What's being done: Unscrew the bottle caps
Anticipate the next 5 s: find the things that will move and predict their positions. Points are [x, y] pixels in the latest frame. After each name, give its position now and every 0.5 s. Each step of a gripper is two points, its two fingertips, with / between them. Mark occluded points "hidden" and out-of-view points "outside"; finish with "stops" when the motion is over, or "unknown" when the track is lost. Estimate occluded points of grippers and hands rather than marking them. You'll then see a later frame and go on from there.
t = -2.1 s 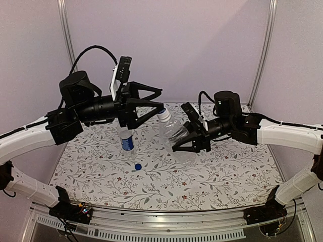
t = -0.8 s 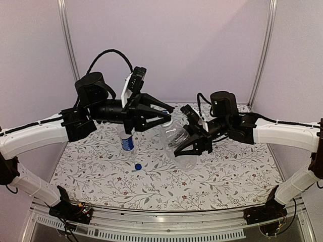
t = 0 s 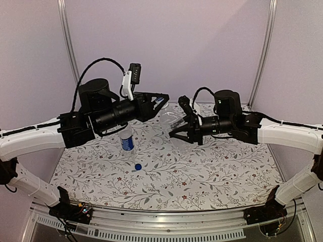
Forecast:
clear unlabeled plastic bottle: [175, 128] [176, 132] [178, 141] [179, 142] [178, 141] [176, 135] [174, 129] [175, 131] [176, 134] [176, 137] [177, 139]
white and blue bottle cap: [161, 102] [163, 106] [166, 113] [167, 114] [167, 113] [164, 108] [159, 104] [161, 105] [161, 107] [163, 109] [165, 111]
robot's left gripper: [161, 97]/[168, 97] [157, 92]/[167, 97] [167, 101]/[165, 116] [172, 109]/[169, 122] [172, 111]/[170, 118] [165, 100]/[167, 103] [159, 98]/[163, 98] [162, 97]/[169, 98] [159, 94]/[169, 96] [153, 90]/[159, 98] [164, 103]/[165, 112]
robot's right gripper: [170, 134]/[171, 128] [171, 139]/[171, 133] [175, 150]/[172, 144] [176, 152]/[172, 146] [176, 152]/[172, 146] [170, 140]/[169, 134] [169, 134]/[170, 128] [170, 140]/[170, 134] [171, 141]/[170, 136] [172, 145]/[171, 139] [173, 147]/[171, 141]

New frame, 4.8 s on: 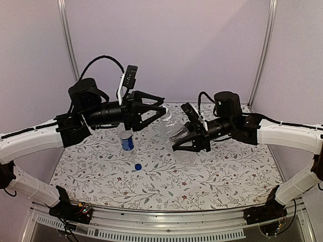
clear unlabeled plastic bottle: [177, 139] [177, 139] [177, 138] [181, 133] [188, 125] [195, 116] [199, 113] [200, 115] [201, 116] [201, 116] [202, 119]
white and blue bottle cap: [165, 111] [165, 110] [164, 108] hidden hidden hidden hidden hidden hidden hidden [174, 169]
robot's left gripper: [162, 100]/[165, 110] [165, 106]/[165, 112] [165, 106]/[165, 110] [147, 91]/[148, 94] [156, 114]/[160, 117] [168, 147]/[172, 150] [174, 160]/[177, 163] [174, 166]/[178, 169] [173, 166]/[179, 173] [172, 144]/[183, 156] [161, 105]/[173, 119]
robot's right gripper: [173, 147]/[171, 141] [173, 147]/[171, 141] [173, 147]/[171, 141] [173, 147]/[171, 141] [183, 130]/[182, 124] [190, 120]/[192, 113] [193, 119]/[194, 113] [193, 121]/[196, 115] [194, 122]/[196, 116] [196, 121]/[199, 115] [196, 126]/[198, 117]

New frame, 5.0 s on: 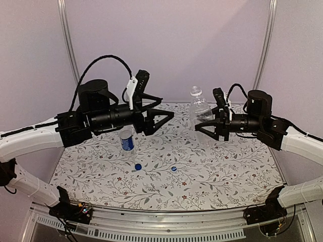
clear unlabeled plastic bottle: [202, 119] [200, 124] [197, 128] [196, 130] [194, 128] [190, 126] [174, 126] [173, 137] stops
robot's left gripper: [161, 101]/[173, 115] [176, 85]/[187, 98] [188, 91]/[196, 102] [189, 96]/[196, 105] [192, 101]/[194, 104] [185, 98]/[188, 102] [174, 104]/[179, 107] [177, 117]/[181, 121] [175, 120]/[180, 123] [173, 121]/[181, 126] [166, 113]/[183, 123]
robot's right gripper: [196, 127]/[198, 118] [194, 135]/[193, 125] [190, 139]/[189, 129] [190, 139]/[189, 129] [190, 139]/[189, 128] [189, 137]/[193, 121] [195, 122]/[206, 110] [197, 126]/[208, 115] stops

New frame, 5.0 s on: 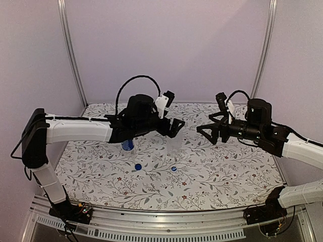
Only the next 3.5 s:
robot's left gripper: [166, 113]/[183, 123] [147, 99]/[166, 107] [94, 84]/[112, 85] [85, 91]/[103, 90] [84, 94]/[101, 96] [80, 91]/[98, 94] stops
robot's right gripper: [198, 128]/[209, 117] [201, 122]/[216, 115] [208, 108]/[227, 106] [212, 94]/[232, 93] [232, 91]/[251, 91] [234, 94]/[252, 92] stops

